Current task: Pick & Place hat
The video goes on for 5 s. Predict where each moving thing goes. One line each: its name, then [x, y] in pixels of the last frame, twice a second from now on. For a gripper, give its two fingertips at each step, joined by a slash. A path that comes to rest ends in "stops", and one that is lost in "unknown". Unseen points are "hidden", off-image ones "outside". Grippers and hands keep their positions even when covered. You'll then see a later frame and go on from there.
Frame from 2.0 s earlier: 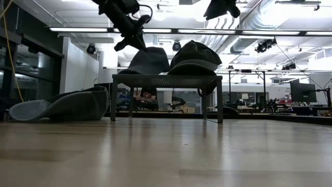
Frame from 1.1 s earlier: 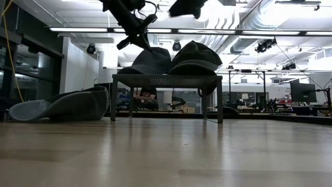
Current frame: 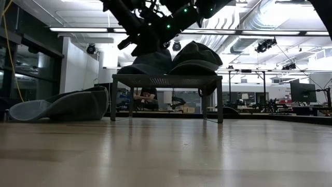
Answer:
dark green baseball cap: [196, 59] [197, 60] [197, 60] [198, 60] [200, 65] stops
robot's left gripper: [152, 51]/[152, 51] [152, 51]/[152, 51] [154, 49]/[154, 49] [153, 49]/[155, 47] [151, 52]/[158, 45] [151, 52]/[158, 44] [151, 52]/[158, 44] [151, 46]/[158, 38] [145, 33]/[151, 25] [142, 30]/[147, 21] [138, 32]/[143, 25]
robot's right gripper: [133, 54]/[135, 54] [138, 64]/[140, 65] [141, 68]/[143, 68] [142, 69]/[144, 70] [143, 71]/[145, 72] [139, 63]/[142, 63] [135, 60]/[137, 60] [136, 63]/[138, 63] [136, 61]/[139, 62] [139, 43]/[142, 45] [147, 25]/[150, 27]

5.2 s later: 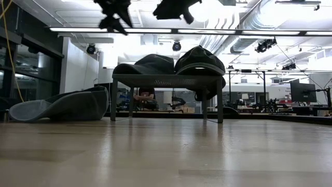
gray baseball cap: [62, 105] [62, 105] [62, 105] [62, 105] [62, 105] [61, 105] [58, 105] [75, 70] [91, 35] [165, 11] hidden
robot's left gripper: [128, 35]/[134, 28] [87, 33]/[94, 29] [79, 58]/[88, 55] [79, 79]/[91, 79] [81, 92]/[93, 96] [75, 101]/[81, 103] [57, 100]/[58, 100] [60, 62]/[60, 62] outside outside outside
robot's right gripper: [153, 15]/[156, 18] [182, 1]/[185, 4] outside [203, 0]/[204, 3] outside outside outside [209, 1]/[210, 4] outside/[213, 3] outside outside

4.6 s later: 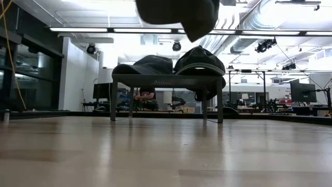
gray baseball cap: [181, 8] hidden hidden [222, 1] hidden hidden hidden hidden [231, 1] [203, 1] [198, 2]

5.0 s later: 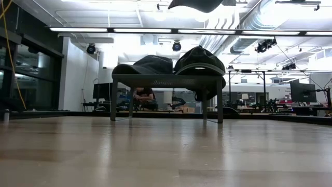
gray baseball cap: [198, 2] hidden hidden [165, 0] [161, 1] [153, 3] [145, 5] [138, 19] [134, 39] [138, 47] [142, 55]
robot's left gripper: outside outside outside outside outside outside outside [145, 13]/[145, 13] [138, 29]/[138, 29] [143, 42]/[143, 42] [146, 51]/[146, 51]

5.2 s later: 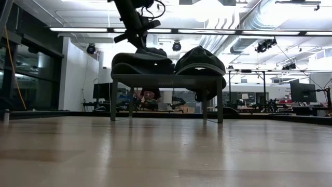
robot's left gripper: [146, 55]/[146, 55] [146, 60]/[146, 60] [147, 63]/[149, 62] [144, 51]/[152, 48] [143, 7]/[148, 2] outside outside outside [85, 36]/[82, 22] [88, 50]/[85, 39] [89, 52]/[86, 43]
robot's right gripper: outside outside outside outside outside outside outside [240, 2]/[235, 18] [242, 36]/[239, 51] [248, 43]/[242, 57] [257, 41]/[249, 53]

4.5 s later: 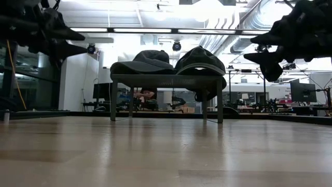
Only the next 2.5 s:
robot's left gripper: [88, 50]/[85, 39] [89, 52]/[86, 43] [91, 50]/[89, 41] [92, 52]/[91, 43] stops
robot's right gripper: [248, 43]/[242, 57] [257, 41]/[249, 53] [260, 40]/[252, 51] [260, 31]/[252, 43] stops

